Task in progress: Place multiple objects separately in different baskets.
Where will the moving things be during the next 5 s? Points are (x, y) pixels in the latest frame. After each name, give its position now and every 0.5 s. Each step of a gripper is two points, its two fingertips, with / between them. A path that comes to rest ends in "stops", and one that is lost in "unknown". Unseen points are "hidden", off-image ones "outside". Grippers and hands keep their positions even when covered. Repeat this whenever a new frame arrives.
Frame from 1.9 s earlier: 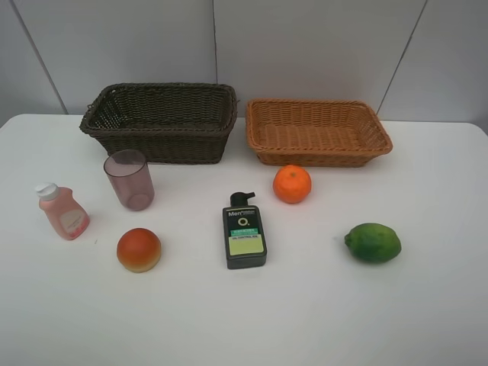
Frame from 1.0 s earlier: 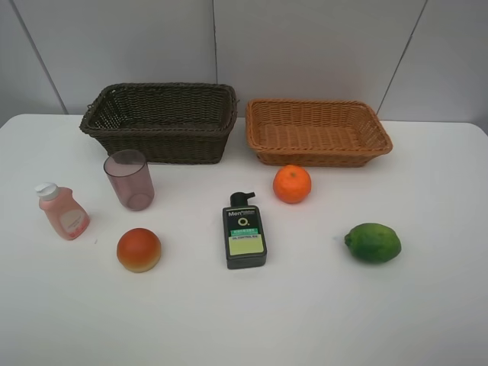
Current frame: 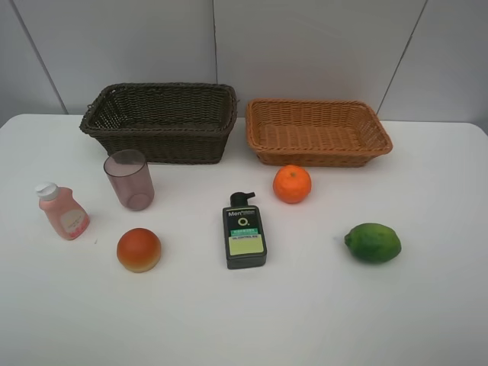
black robot gripper: outside outside outside (383, 177)/(446, 178) (374, 234)/(398, 217) (376, 252)/(387, 225) (371, 266)/(381, 233) (366, 273)/(376, 237) (366, 279)/(374, 241) (366, 270)/(373, 238) (365, 268)/(373, 238)

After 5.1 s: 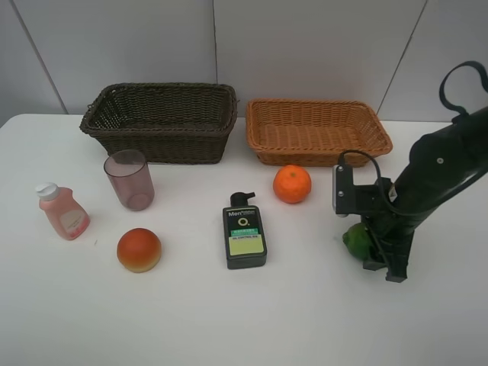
green lime: (371, 242) (367, 232) (359, 178) (343, 140) (320, 122) (297, 105) (296, 111) (291, 125) (286, 125) (281, 124) (279, 124)
black robot gripper: (365, 268)/(373, 238) (361, 258)/(370, 228) (339, 195)/(372, 177) (317, 152)/(363, 142) (295, 133)/(338, 124) (275, 115)/(315, 108) (275, 120)/(310, 115) (273, 132)/(307, 127) (276, 131)/(315, 124) (279, 130)/(323, 120) (278, 128)/(328, 113)

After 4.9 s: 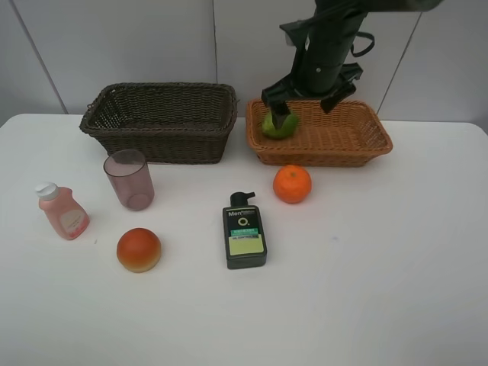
black robot gripper: (278, 128)/(326, 113) (279, 127)/(333, 114) (282, 143)/(339, 133) (269, 136)/(329, 133) (268, 153)/(324, 153) (260, 177)/(314, 176) (267, 172)/(318, 172) (265, 174)/(315, 173) (269, 175)/(318, 176) (270, 181)/(318, 182) (267, 187)/(316, 188)

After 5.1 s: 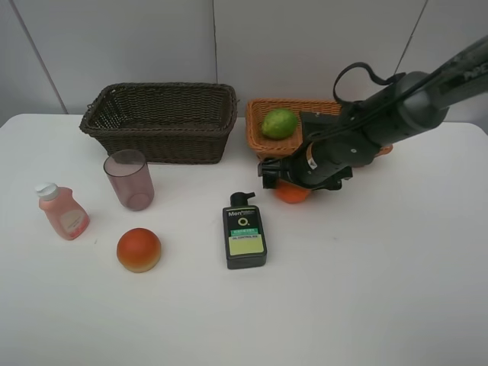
orange: (292, 184) (292, 184) (292, 184) (294, 183) (306, 177) (313, 157) (319, 132) (323, 114) (324, 128) (322, 134) (322, 134)
black robot gripper: (267, 188)/(316, 189) (272, 191)/(313, 191) (272, 191)/(313, 191) (274, 190)/(315, 189) (284, 186)/(327, 182) (290, 166)/(334, 160) (295, 141)/(339, 134) (299, 123)/(344, 115) (304, 133)/(342, 128) (304, 138)/(340, 133) (303, 131)/(344, 126)

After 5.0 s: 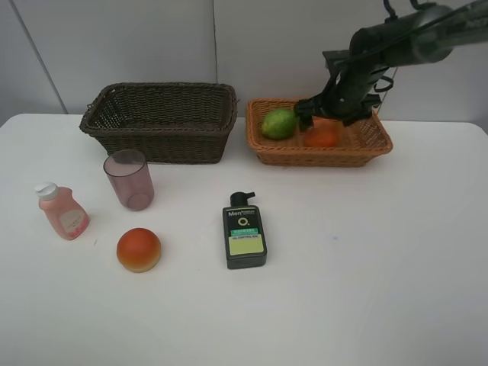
black pump bottle: (244, 232) (244, 232) (244, 232) (244, 232) (244, 232) (244, 232) (244, 232) (244, 233) (244, 233) (224, 172) (190, 103)
black robot gripper: (303, 130)/(345, 126) (283, 141)/(332, 136) (237, 189)/(292, 179) (205, 222)/(265, 216) (209, 231)/(268, 224) (213, 241)/(270, 232) (218, 242)/(266, 236) (222, 242)/(264, 236) (223, 242)/(264, 236) (201, 184)/(248, 176) (169, 112)/(211, 106)

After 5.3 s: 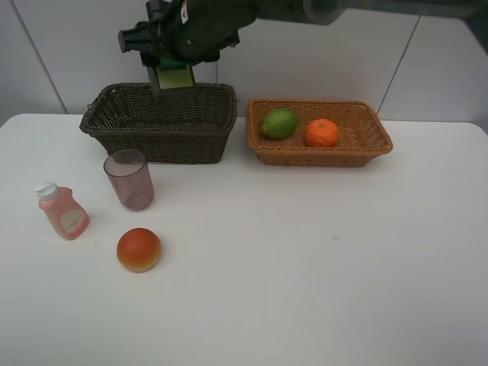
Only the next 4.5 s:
black pump bottle: (170, 64) (180, 82) (190, 100) (171, 115) (159, 124) stops
black robot gripper: (151, 72)/(190, 67) (163, 93)/(195, 88) (175, 114)/(200, 109) (174, 112)/(195, 101) (184, 108)/(212, 99) (210, 120)/(256, 116) (267, 156)/(315, 151) (370, 157)/(422, 157) (440, 133)/(486, 136) outside

